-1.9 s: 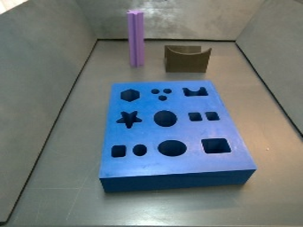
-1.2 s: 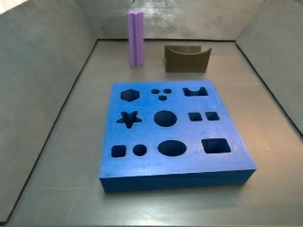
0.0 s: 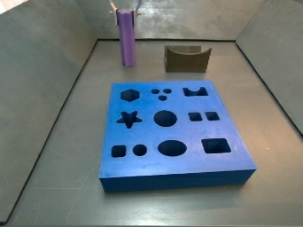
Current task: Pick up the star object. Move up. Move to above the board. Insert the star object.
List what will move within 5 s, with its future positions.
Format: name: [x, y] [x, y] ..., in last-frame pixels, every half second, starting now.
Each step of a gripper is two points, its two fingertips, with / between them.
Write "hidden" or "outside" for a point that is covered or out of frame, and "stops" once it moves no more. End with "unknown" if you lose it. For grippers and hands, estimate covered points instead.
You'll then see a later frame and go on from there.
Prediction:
purple star peg: [127, 38] [127, 38] [130, 38] [130, 26] [132, 16] [137, 8] hidden hidden [134, 4] [141, 8] [144, 16]
gripper: [134, 26]/[121, 25] [134, 26]/[121, 25] [137, 25]/[124, 25] [136, 11]/[123, 12] outside outside outside outside outside outside outside

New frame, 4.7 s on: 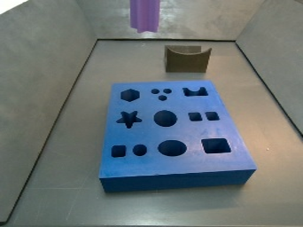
purple star peg: [145, 10] [143, 20] [141, 30] [129, 47] [127, 55] [125, 64] [127, 63] [124, 68] [121, 76] [119, 80] [120, 79]
gripper: outside outside outside [144, 15]/[117, 14] [140, 33]/[116, 30] [140, 43]/[117, 40] [140, 43]/[117, 40] [139, 49]/[118, 45] [133, 59]/[113, 55] [130, 62]/[111, 57] [133, 60]/[113, 55]

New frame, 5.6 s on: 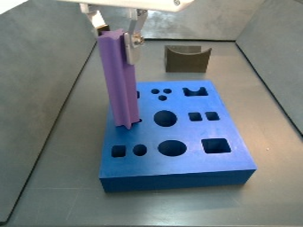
purple star peg: [120, 80] [125, 78] [124, 80] [123, 79] [123, 78] [126, 76] [124, 78] [124, 78] [123, 78] [125, 76] [127, 74]
gripper: [132, 61]/[112, 57] [138, 59]/[119, 54] [138, 60]/[119, 55] [136, 59]/[117, 55] [140, 55]/[121, 52] [141, 55]/[123, 51] [137, 59]/[120, 53] [137, 59]/[121, 53] [135, 60]/[119, 54] [134, 62]/[118, 55] [140, 57]/[125, 51]

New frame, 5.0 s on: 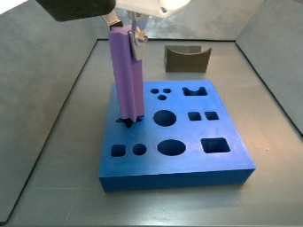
purple star peg: [127, 74] [124, 78] [119, 81] [119, 83] [117, 86] [115, 89] [117, 96] [115, 103] [117, 104] [122, 102] [128, 100]
blue board with shaped holes: [170, 136] [171, 136] [172, 136] [174, 139] [173, 139] [170, 140] [171, 146] [169, 153] [170, 148] [173, 140] [175, 135]
gripper: [140, 57]/[125, 51] [136, 60]/[122, 53] [134, 66]/[121, 58] [134, 71]/[125, 61] [131, 74]/[127, 62] [127, 78]/[126, 66] [126, 90]/[128, 76] [121, 95]/[124, 81] [131, 92]/[130, 79] [132, 92]/[130, 79] [140, 91]/[138, 79]

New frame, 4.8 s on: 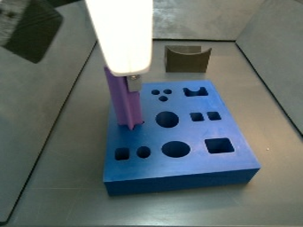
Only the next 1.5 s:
purple star peg: [125, 101] [132, 99] [140, 97] [131, 100]
blue board with shaped holes: [174, 137] [178, 133] [184, 129] [177, 133]
gripper: [137, 91]/[135, 78] [146, 92]/[143, 80] [154, 91]/[150, 80] [145, 94]/[142, 83]

